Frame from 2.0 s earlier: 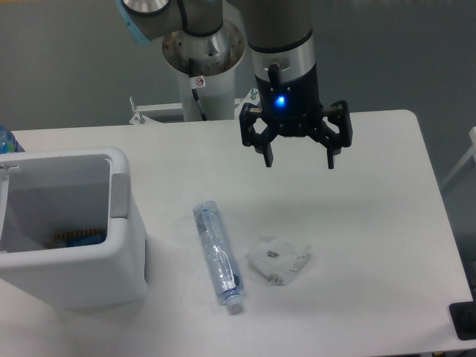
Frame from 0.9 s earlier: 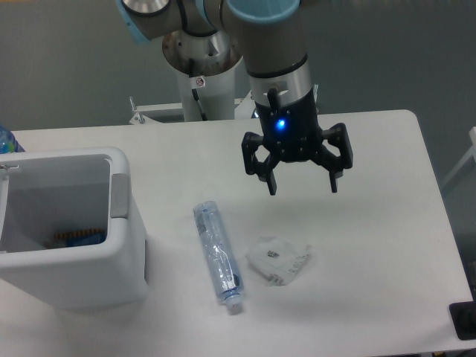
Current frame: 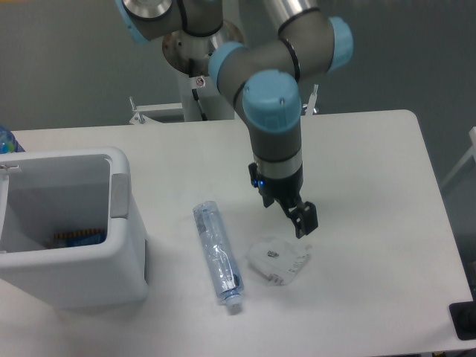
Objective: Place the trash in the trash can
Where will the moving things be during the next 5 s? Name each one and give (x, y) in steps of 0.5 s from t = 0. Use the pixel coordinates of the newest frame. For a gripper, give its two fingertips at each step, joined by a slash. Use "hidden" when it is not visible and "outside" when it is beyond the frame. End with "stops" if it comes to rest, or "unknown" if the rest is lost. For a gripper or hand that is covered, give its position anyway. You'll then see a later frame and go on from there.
clear plastic wrapper: (278, 260) (278, 260) (278, 260) (274, 260) (267, 262) (249, 259) (210, 247) (161, 241) (112, 236) (96, 230) (96, 230)
gripper: (299, 233)/(270, 204) (293, 250)/(267, 219) (288, 257)/(263, 226) (278, 247)/(274, 243) (278, 246)/(278, 246) (266, 243)/(266, 243) (228, 193)/(228, 193) (116, 159)/(116, 159) (82, 172)/(39, 150) (124, 175)/(62, 151) (266, 223)/(213, 220)

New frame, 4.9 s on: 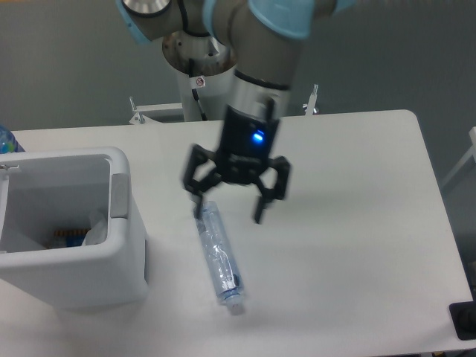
clear plastic bottle: (219, 255) (219, 255) (219, 255) (219, 255) (219, 255) (219, 255) (219, 255) (222, 254) (240, 259) (258, 264) (258, 261)
gripper: (255, 222)/(202, 217) (296, 264)/(248, 270) (276, 283)/(232, 290) (263, 293)/(221, 299) (258, 296)/(216, 301) (257, 299)/(219, 305) (254, 301)/(223, 305) (245, 301)/(227, 304) (246, 303)/(229, 305) (284, 339)/(262, 342) (314, 307)/(288, 312)

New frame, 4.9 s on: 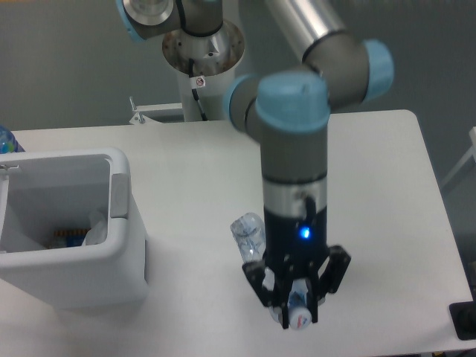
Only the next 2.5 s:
clear plastic bottle: (272, 268) (209, 237) (146, 207) (84, 184) (90, 208) (85, 225)
gripper: (313, 318)/(288, 324) (285, 267)/(255, 270) (181, 226)/(148, 226) (87, 220)/(53, 216) (83, 233)/(5, 220) (101, 237)/(26, 225)

